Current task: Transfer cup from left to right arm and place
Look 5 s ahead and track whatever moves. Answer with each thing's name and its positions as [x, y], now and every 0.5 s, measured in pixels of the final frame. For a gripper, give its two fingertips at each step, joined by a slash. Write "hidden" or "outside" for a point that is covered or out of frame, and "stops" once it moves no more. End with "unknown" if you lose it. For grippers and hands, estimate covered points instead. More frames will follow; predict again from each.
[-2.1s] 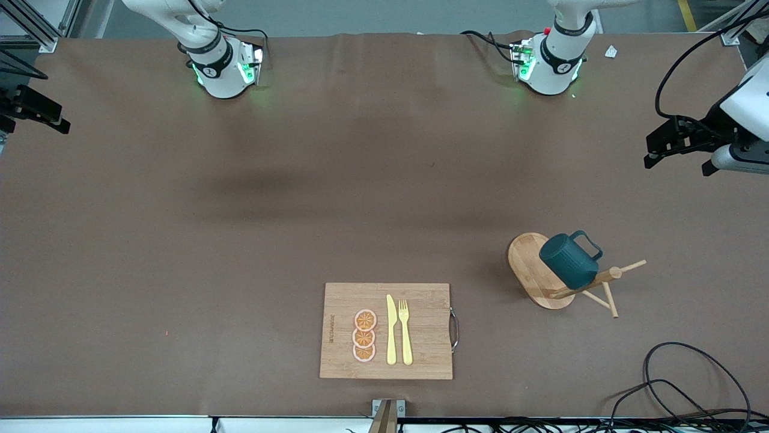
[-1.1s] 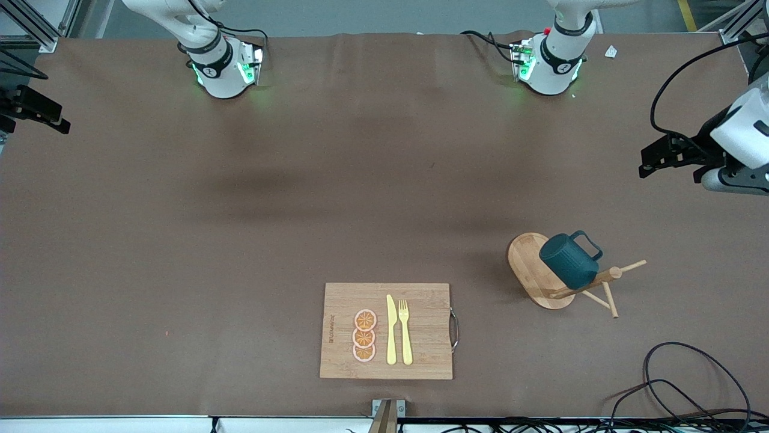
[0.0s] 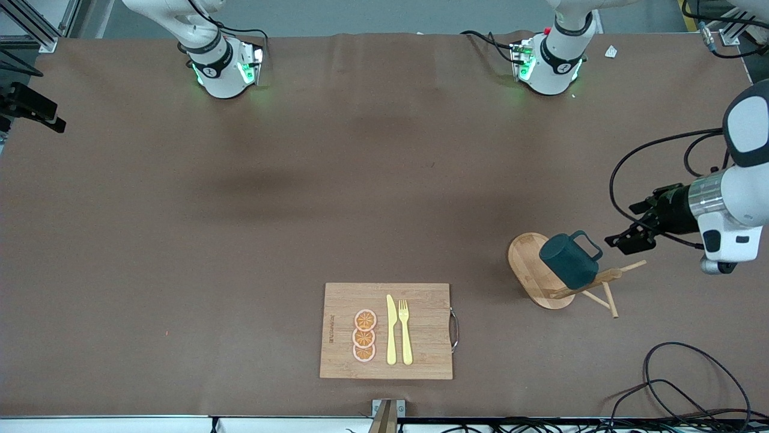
robot's left gripper: [609, 242]/[631, 212] [592, 267]/[607, 234] [586, 277]/[601, 246] [595, 269]/[606, 239] [589, 264]/[600, 236] [583, 268]/[593, 240] [572, 274]/[582, 247] [570, 275]/[579, 249] [569, 274]/[577, 252] [569, 274]/[576, 251] [562, 263]/[569, 239]

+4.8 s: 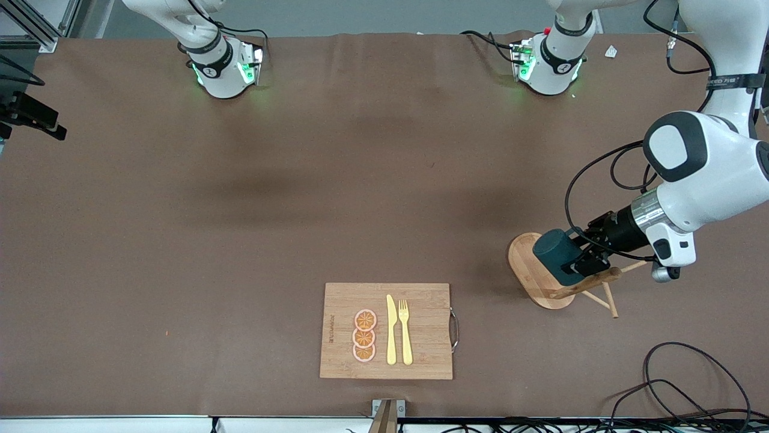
dark teal mug: [561, 255] [554, 241] [531, 225] [502, 215] [454, 202] [407, 185] [369, 172] [338, 171] [337, 183] [343, 192] [345, 190]
robot's left gripper: [565, 269]/[573, 246] [559, 256]/[566, 231] [541, 241]/[549, 215] [502, 227]/[515, 204] [444, 209]/[467, 193] [390, 183]/[422, 179] [353, 165]/[384, 167] [321, 162]/[350, 167] [323, 177]/[350, 182] [332, 188]/[356, 193] [331, 187]/[358, 192]
robot's right gripper: [11, 134]/[63, 135] [9, 136]/[61, 137] [7, 141]/[59, 142] [14, 157]/[65, 158] [14, 163]/[65, 165] [2, 165]/[53, 166] outside/[49, 185] [1, 183]/[50, 185] [5, 185]/[52, 189] [18, 196]/[63, 202] [40, 198]/[81, 210]

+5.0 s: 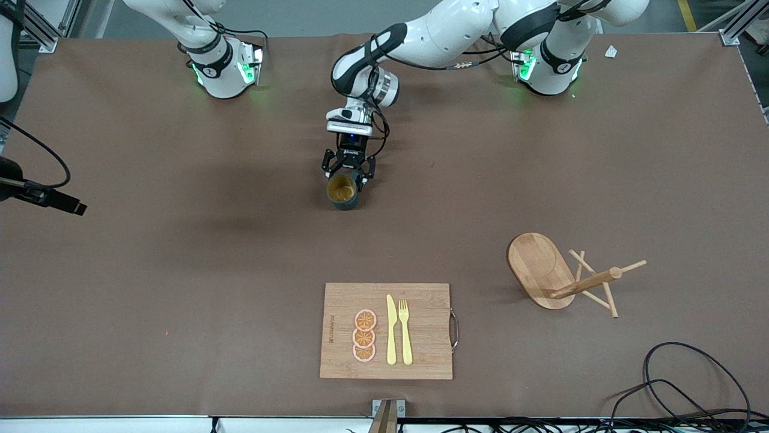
dark teal mug: [345, 190] [346, 191] [348, 191] [348, 191] [348, 191] [348, 191] [348, 191] [348, 191] [347, 192] [338, 197] [301, 214]
robot's left gripper: [331, 187]/[358, 191] [341, 183]/[370, 184] [336, 170]/[367, 167] [340, 161]/[377, 157] [384, 181]/[428, 183] [439, 213]/[487, 221] [460, 215]/[507, 227] [475, 218]/[524, 230] [488, 215]/[537, 226] [498, 221]/[547, 230] [524, 232]/[572, 242]
robot's right gripper: [41, 198]/[81, 210] [85, 208]/[121, 226] [132, 211]/[164, 233] [186, 213]/[212, 240] [243, 203]/[264, 230] [301, 184]/[319, 209] [320, 168]/[338, 193] [329, 166]/[343, 187] [338, 179]/[340, 182] [331, 186]/[332, 186] [288, 213]/[289, 213]

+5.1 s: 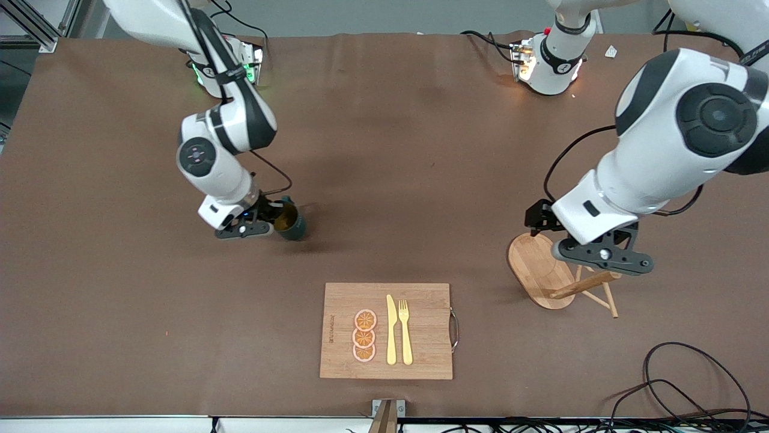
dark teal mug: [287, 220] [223, 231] [203, 233] [186, 233] [170, 233] stops
robot's left gripper: [535, 232]/[584, 242] [591, 220]/[643, 234] [622, 196]/[676, 205] [655, 177]/[709, 181] [663, 168]/[716, 167] [661, 168]/[714, 169] [657, 170]/[710, 171] [659, 175]/[714, 176] stops
robot's right gripper: [270, 220]/[271, 220] [201, 240]/[202, 239] [174, 241]/[175, 240] [156, 242]/[156, 241] [157, 245]/[158, 244] [160, 246]/[160, 244] [165, 247]/[165, 244] [162, 252]/[169, 227] [133, 255]/[155, 225] [109, 247]/[141, 223] [88, 228]/[128, 222]

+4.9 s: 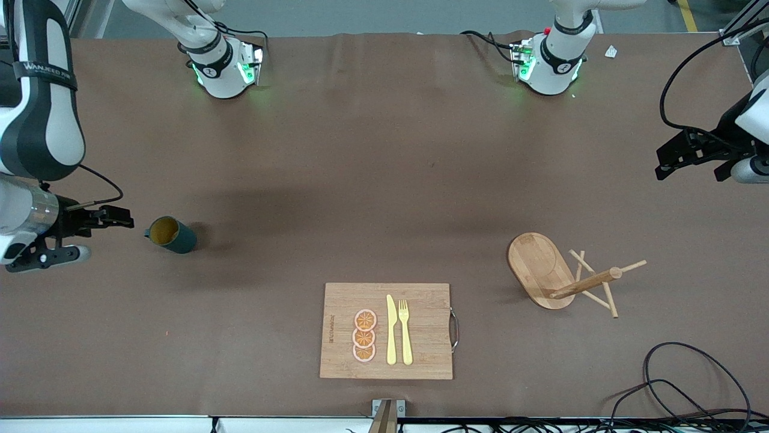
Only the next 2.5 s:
robot's right gripper: [90, 232]/[130, 223] [60, 200]/[103, 202] [21, 170]/[71, 173] [19, 168]/[70, 172] [28, 162]/[76, 168] [27, 154]/[75, 158]

